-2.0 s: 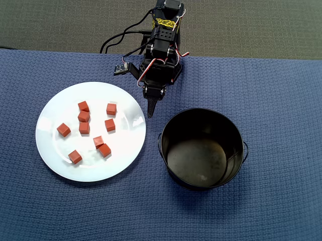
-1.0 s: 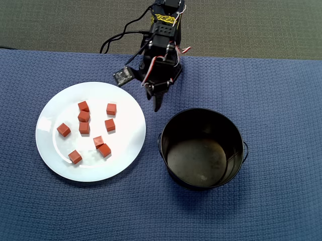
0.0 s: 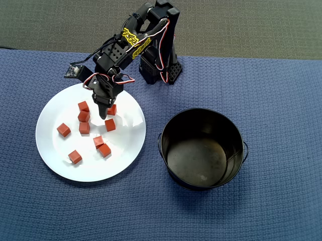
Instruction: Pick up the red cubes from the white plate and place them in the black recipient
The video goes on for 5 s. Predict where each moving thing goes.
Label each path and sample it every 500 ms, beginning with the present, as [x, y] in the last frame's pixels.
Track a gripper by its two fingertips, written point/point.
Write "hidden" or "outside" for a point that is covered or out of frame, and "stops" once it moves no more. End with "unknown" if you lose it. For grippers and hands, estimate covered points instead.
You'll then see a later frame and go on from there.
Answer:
red cube: [111, 109] [111, 109] [111, 108] [111, 107] [116, 97] [165, 118] [188, 144] [198, 154] stops
gripper: [110, 107]/[107, 114] [119, 101]/[116, 109] [114, 102]/[113, 110] [112, 105]/[111, 108] [116, 97]/[116, 98] [160, 117]/[160, 118] [198, 114]/[203, 118] [141, 96]/[145, 105] [115, 111]/[118, 120] [110, 118]/[116, 127] [108, 123]/[114, 134]

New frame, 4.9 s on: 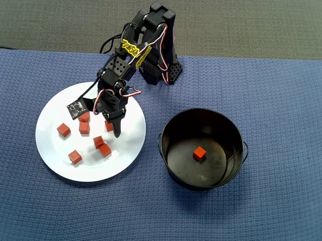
red cube: [110, 125] [110, 125] [140, 123] [184, 138] [220, 165] [216, 168] [211, 171] [208, 173] stops
red cube: [84, 128] [84, 128] [84, 128] [84, 128] [84, 128] [84, 128] [84, 128] [84, 128] [83, 128] [80, 129] [75, 129]
gripper: [108, 122]/[114, 133] [109, 124]/[110, 126] [112, 108]/[112, 109] [191, 134]/[192, 135] [161, 124]/[172, 135] [107, 119]/[111, 131] [101, 112]/[102, 121] [101, 113]/[101, 121] [97, 115]/[95, 122] [92, 118]/[89, 125] [88, 117]/[85, 123]

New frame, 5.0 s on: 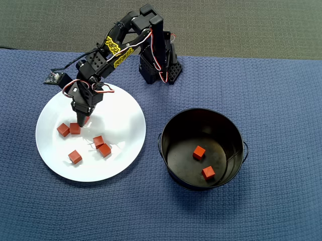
red cube: [84, 118] [84, 117] [86, 115] [134, 123] [181, 130] [194, 147] [204, 161] stops
gripper: [88, 117]/[85, 123] [87, 117]/[86, 119] [89, 115]/[88, 116] [117, 114]/[116, 115] [183, 128]/[183, 129] [157, 124]/[167, 138] [97, 99]/[104, 108] [83, 100]/[91, 109] [84, 102]/[89, 112] [84, 103]/[89, 114] [83, 104]/[83, 106]

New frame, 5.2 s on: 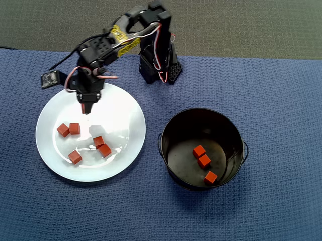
red cube: [204, 161] [204, 161] [198, 169] [194, 174] stops
red cube: [86, 108] [145, 120] [191, 139] [218, 150] stops
red cube: [75, 157] [75, 157] [75, 157] [75, 157] [75, 157] [75, 157] [75, 157] [75, 157] [74, 156] [73, 152] [96, 139]
gripper: [83, 107]/[84, 108] [139, 119]/[140, 121] [198, 137]/[208, 146] [103, 123]/[106, 133] [82, 126]/[85, 138] [67, 139]/[72, 151] [62, 151]/[71, 161] [66, 155]/[75, 164] [69, 156]/[76, 162] [71, 157]/[72, 158] [80, 132]/[81, 133]

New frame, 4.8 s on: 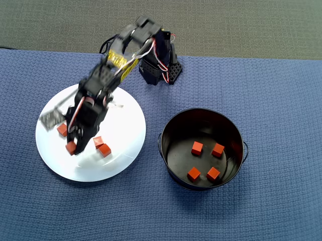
red cube: [71, 148] [133, 126] [210, 161] [206, 156] [203, 153] stops
gripper: [69, 150]/[70, 152] [130, 128]/[131, 129] [195, 135]/[211, 143] [100, 131]/[108, 147] [72, 126]/[76, 140] [53, 118]/[59, 130] [55, 121]/[58, 132] [55, 124]/[60, 135] [59, 121]/[60, 131] [57, 116]/[55, 124] [57, 122]/[55, 131]

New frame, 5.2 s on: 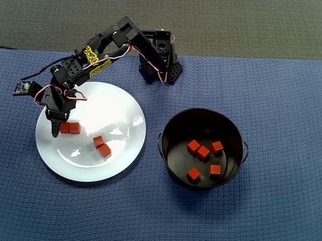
red cube: [64, 128] [64, 128] [65, 126] [64, 118] [144, 139] [170, 152] [176, 160] [182, 169] stops
gripper: [59, 124]/[56, 133] [65, 125]/[63, 134] [67, 125]/[66, 127] [60, 119]/[60, 120] [131, 139]/[131, 140] [189, 141]/[194, 145] [88, 136]/[92, 152] [62, 119]/[60, 131] [62, 120]/[57, 132] [79, 124]/[75, 135] [75, 126]/[75, 127]

